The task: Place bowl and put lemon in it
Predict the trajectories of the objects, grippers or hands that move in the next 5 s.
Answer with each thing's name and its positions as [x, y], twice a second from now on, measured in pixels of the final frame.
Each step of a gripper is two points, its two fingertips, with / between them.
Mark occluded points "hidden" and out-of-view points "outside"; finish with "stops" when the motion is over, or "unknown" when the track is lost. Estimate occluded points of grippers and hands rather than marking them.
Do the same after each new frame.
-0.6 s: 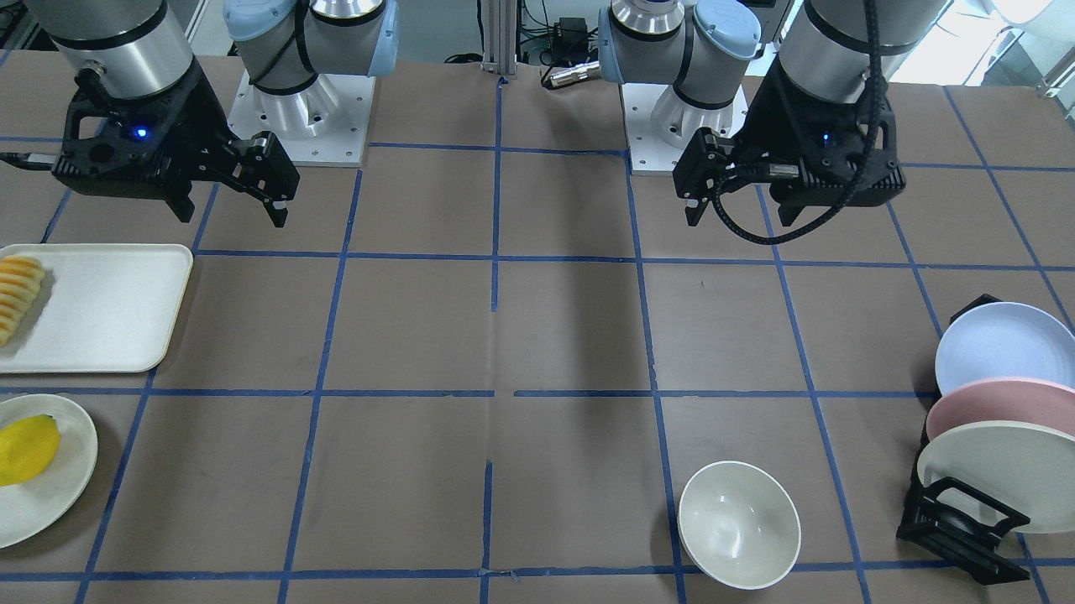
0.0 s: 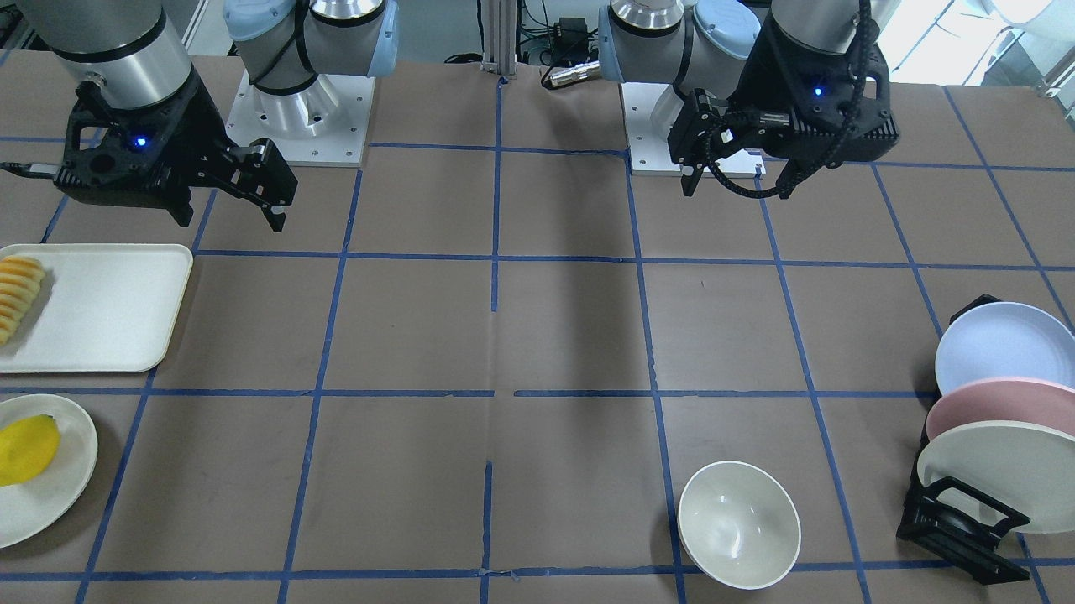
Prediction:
white bowl: [739, 525] [739, 525] [739, 525] [739, 525] [739, 525] [717, 515] [639, 478] [565, 444] [513, 421] stops
yellow lemon: [25, 450] [25, 450] [25, 450] [25, 450] [25, 450] [24, 449] [21, 447] [14, 436] [23, 409] [99, 387] [173, 365]
robot's left gripper: [776, 198]/[690, 196] [809, 299]/[722, 291] [827, 436]/[748, 432] [832, 497]/[764, 498] [807, 525]/[746, 529] [779, 532]/[761, 533] [725, 510]/[724, 510] [602, 428]/[602, 428] [540, 385]/[540, 385] [562, 368]/[562, 368] [728, 342]/[712, 340]
robot's right gripper: [279, 230]/[195, 226] [241, 246]/[156, 242] [119, 317]/[33, 321] [61, 388]/outside [41, 426]/outside [42, 448]/outside [47, 465]/outside [32, 456]/outside [24, 423]/outside [70, 391]/[23, 377] [122, 371]/[74, 358]

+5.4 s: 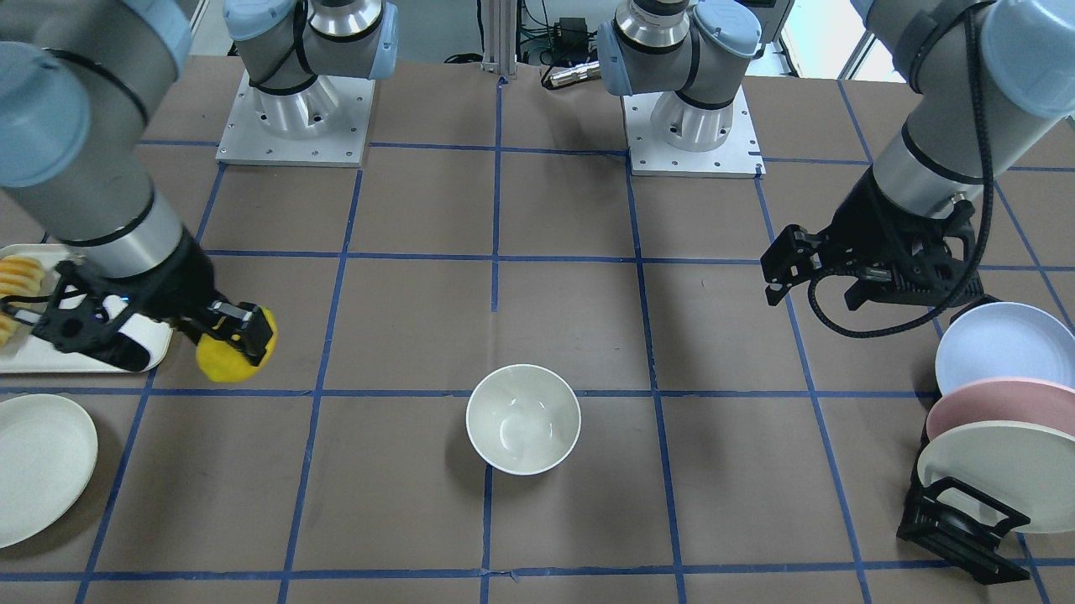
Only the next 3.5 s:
yellow lemon: [233, 347] [356, 370] [478, 393] [508, 416] [515, 430] stops
robot's left gripper: [837, 304]/[772, 301] [809, 255]/[729, 257] [783, 246]/[703, 247] [785, 249]/[703, 249] [784, 241]/[703, 241] stops
robot's right gripper: [255, 361]/[207, 345] [436, 366]/[390, 349] [525, 395]/[481, 381] [534, 417]/[490, 407] [537, 428]/[481, 416] [519, 407]/[451, 396] [349, 356]/[270, 348] [245, 280]/[162, 265]

